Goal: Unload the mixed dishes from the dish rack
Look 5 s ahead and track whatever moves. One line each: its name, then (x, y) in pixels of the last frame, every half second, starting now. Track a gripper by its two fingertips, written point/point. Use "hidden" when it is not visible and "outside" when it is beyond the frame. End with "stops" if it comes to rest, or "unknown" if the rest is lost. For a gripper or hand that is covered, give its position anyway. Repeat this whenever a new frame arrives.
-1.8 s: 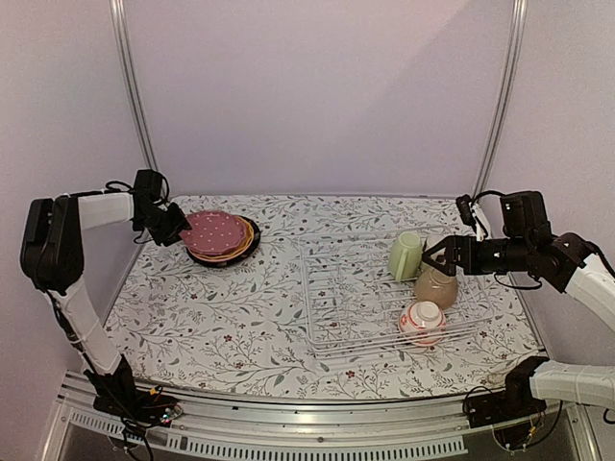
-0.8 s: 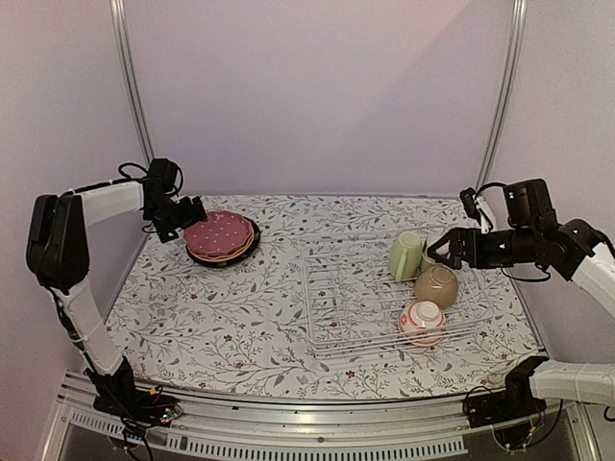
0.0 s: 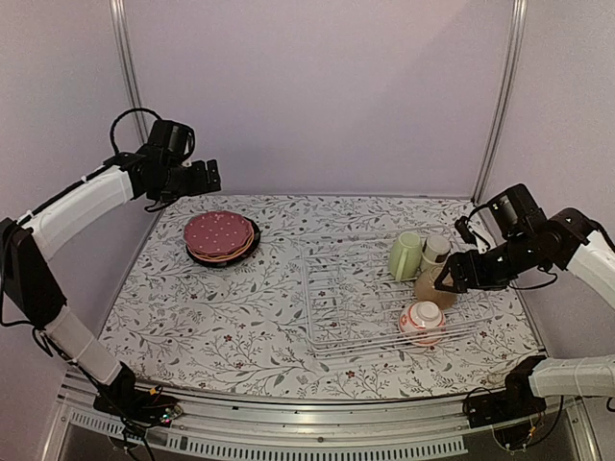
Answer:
white and orange patterned bowl: (422, 324) (422, 324) (422, 324) (421, 324) (417, 320) (414, 318) (414, 318) (414, 317) (419, 306) (417, 288) (401, 256)
robot's left gripper: (183, 189)/(219, 181) (196, 188)/(233, 185) (197, 187)/(235, 185) (196, 186)/(234, 185) (196, 186)/(234, 185) (197, 186)/(235, 185) (198, 186)/(236, 185) (199, 186)/(237, 185) (208, 181)/(246, 182) (240, 181)/(273, 183) (297, 191)/(314, 195)
robot's right gripper: (436, 286)/(465, 285) (430, 298)/(460, 296) (419, 314)/(453, 306) (411, 329)/(446, 316) (406, 328)/(440, 314) (404, 313)/(439, 300) (409, 310)/(436, 299) (412, 311)/(429, 304) (420, 302)/(438, 296) (422, 282)/(439, 277) (405, 247)/(422, 245)

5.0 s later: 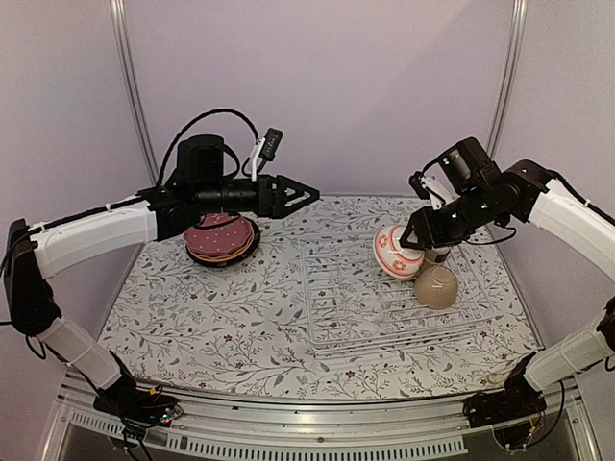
white and orange patterned bowl: (399, 253) (385, 233) (373, 217) (367, 212) (361, 208) (338, 209) (238, 217) (196, 247) (164, 273) (169, 279) (172, 281)
robot's left gripper: (303, 192)/(318, 195) (332, 204)/(335, 199) (348, 213)/(347, 205) (361, 206)/(359, 202) (361, 198)/(361, 197) (344, 199)/(344, 198) (250, 217)/(252, 217) (191, 253)/(193, 254) (182, 276)/(185, 276) (185, 286)/(187, 286) (183, 292)/(190, 294)
robot's right gripper: (403, 242)/(420, 241) (392, 215)/(407, 214) (382, 209)/(397, 209) (373, 203)/(387, 203) (369, 199)/(387, 199) (375, 190)/(404, 190) (390, 213)/(421, 208) (394, 227)/(426, 220) (399, 241)/(433, 232) (403, 246)/(437, 236) (404, 250)/(438, 240)

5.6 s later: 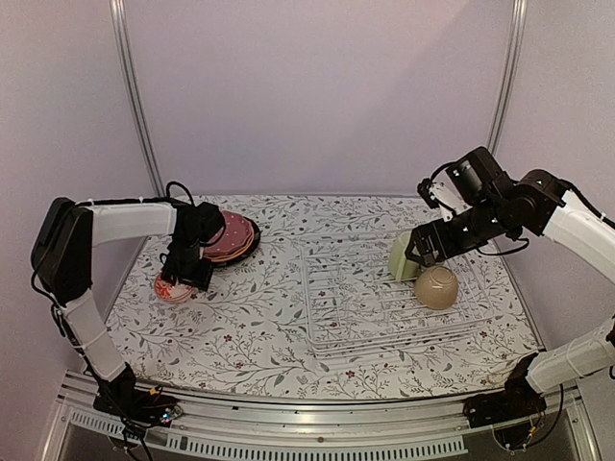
tan bowl with white interior: (436, 287) (436, 287) (436, 287) (436, 287) (436, 287) (436, 287) (436, 287) (438, 283) (442, 275) stops
robot's left gripper: (175, 284)/(201, 291) (180, 247)/(218, 256) (179, 238)/(218, 245) (179, 236)/(218, 242) (179, 233)/(219, 238) (180, 233)/(219, 238) (179, 232)/(219, 236) (181, 231)/(220, 235) stops
robot's right gripper: (408, 254)/(443, 243) (418, 279)/(454, 256) (418, 287)/(452, 262) (412, 299)/(443, 273) (415, 298)/(444, 271) (417, 301)/(442, 273) (420, 300)/(443, 271) (423, 290)/(445, 261) (433, 277)/(448, 256) (439, 268)/(447, 255) (443, 265)/(447, 260)

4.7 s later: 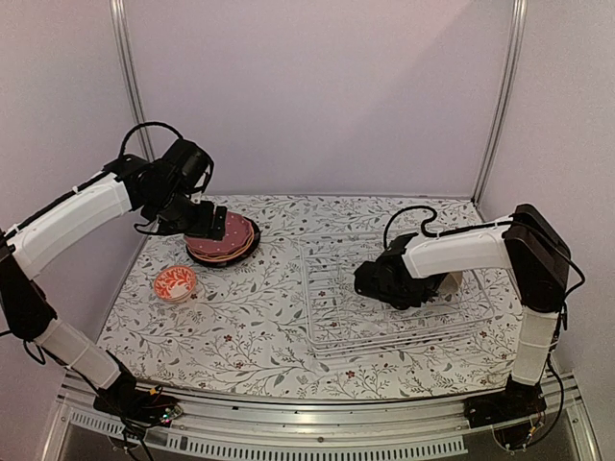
tan bowl with white interior: (441, 274) (438, 271) (437, 269) (438, 268) hidden hidden (434, 273) (443, 263) (420, 223) (362, 218) (330, 217)
robot's left gripper: (184, 230)/(224, 233) (186, 229)/(225, 232) (187, 229)/(226, 232) (189, 228)/(228, 230) (191, 227)/(230, 228) (193, 225)/(231, 226) (193, 223)/(232, 224) (193, 219)/(232, 219) (197, 200)/(235, 198) (239, 192)/(279, 195) (284, 203)/(317, 211)
robot's right gripper: (442, 266)/(446, 259) (447, 259)/(447, 259) (443, 252)/(443, 252) (444, 269)/(460, 249) (446, 270)/(462, 251) (442, 262)/(451, 250) (447, 258)/(448, 257) (461, 249)/(462, 248) (453, 213)/(455, 212) (385, 216)/(387, 216) (352, 211)/(354, 211)

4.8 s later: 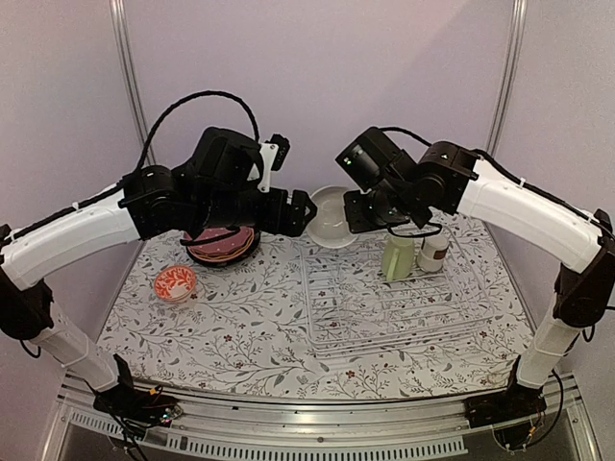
tan bowl with white interior: (332, 217) (325, 216) (322, 219) (320, 225) (315, 224) (257, 222) (194, 224) (171, 249) (171, 266) (173, 272) (175, 278)
robot's left gripper: (274, 202)/(315, 211) (289, 206)/(304, 210) (286, 206)/(303, 210) (293, 214)/(297, 215) (290, 217)/(293, 217) (234, 213)/(236, 213) (173, 235)/(176, 234) (152, 263)/(154, 262) (155, 282)/(157, 280) (160, 287)/(162, 285) (158, 291)/(167, 283)
robot's right gripper: (360, 214)/(362, 213) (350, 214)/(352, 214) (347, 217)/(349, 217) (333, 216)/(349, 215) (328, 206)/(359, 205) (353, 198)/(399, 196) (387, 208)/(433, 203) (392, 212)/(437, 208) (391, 212)/(436, 209) (389, 216)/(434, 214) (386, 219)/(430, 217)

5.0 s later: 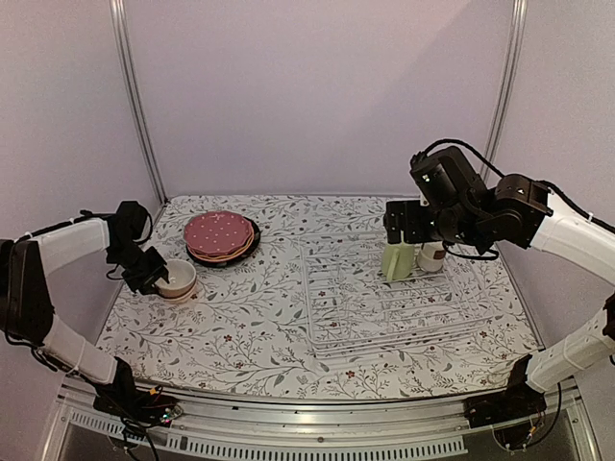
light green mug: (399, 256) (399, 256) (399, 256) (399, 256) hidden hidden hidden (400, 220) (379, 191) (346, 199) (316, 212)
robot's left gripper: (158, 291)/(168, 282) (131, 260)/(158, 232) (126, 248)/(154, 222) (126, 248)/(154, 222) (125, 249)/(153, 222) (128, 247)/(155, 220) (136, 242)/(162, 215) (153, 224)/(181, 204) (189, 195)/(221, 204) (240, 200)/(274, 252) (267, 200)/(292, 240)
robot's right gripper: (386, 220)/(430, 217) (388, 237)/(422, 235) (391, 254)/(417, 253) (377, 259)/(403, 260) (387, 264)/(406, 265) (403, 275)/(412, 275) (408, 268)/(412, 267) (411, 240)/(415, 240) (389, 212)/(393, 213) (359, 223)/(362, 225) (330, 236)/(332, 239)

